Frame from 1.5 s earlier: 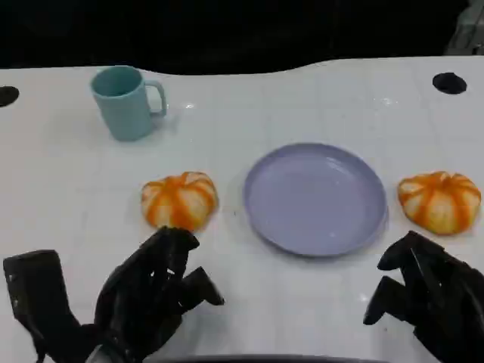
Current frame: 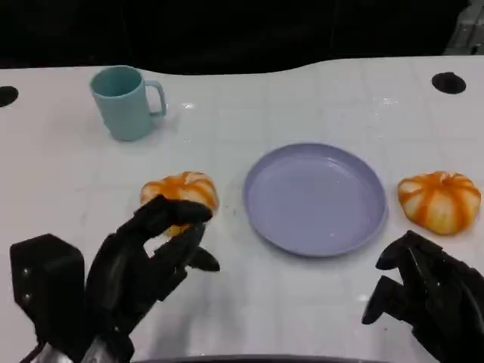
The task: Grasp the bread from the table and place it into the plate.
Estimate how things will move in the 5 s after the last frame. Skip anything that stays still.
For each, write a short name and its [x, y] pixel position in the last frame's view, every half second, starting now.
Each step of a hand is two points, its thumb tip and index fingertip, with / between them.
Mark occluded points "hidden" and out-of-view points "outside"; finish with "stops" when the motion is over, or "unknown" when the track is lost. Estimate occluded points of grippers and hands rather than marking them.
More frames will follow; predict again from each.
orange striped bread bun: [179, 200] [179, 200] [179, 200] [179, 200] [179, 200] [179, 200] [178, 196] [173, 188] [208, 145] [270, 135] [301, 155]
left black robot hand: [217, 267]/[209, 215] [207, 260]/[207, 201] [196, 253]/[204, 187] [186, 246]/[201, 173] [193, 230]/[204, 172] [193, 220]/[205, 172] [190, 213]/[203, 175] [189, 211]/[196, 174] [222, 170]/[228, 128] [279, 161]/[290, 124] [309, 178]/[325, 137]

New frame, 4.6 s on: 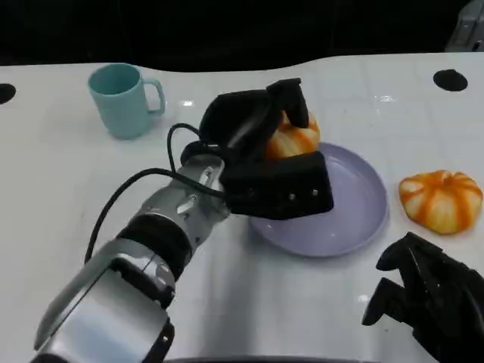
orange striped bread bun: [283, 135] [301, 160] [299, 175] hidden [309, 218] stops
left black robot hand: [291, 162]/[304, 126] [308, 183]/[325, 142] [308, 199]/[330, 152] [314, 198]/[333, 146] [325, 178]/[327, 133] [317, 161]/[316, 111] [281, 182]/[281, 130] [251, 230]/[240, 175] [231, 271]/[211, 214] [228, 292]/[208, 236] [226, 302]/[206, 246]
right black robot hand: [366, 322]/[379, 266] [361, 325]/[372, 269] [358, 327]/[369, 271] [358, 326]/[369, 271] [361, 324]/[372, 269] [364, 321]/[376, 265] stops

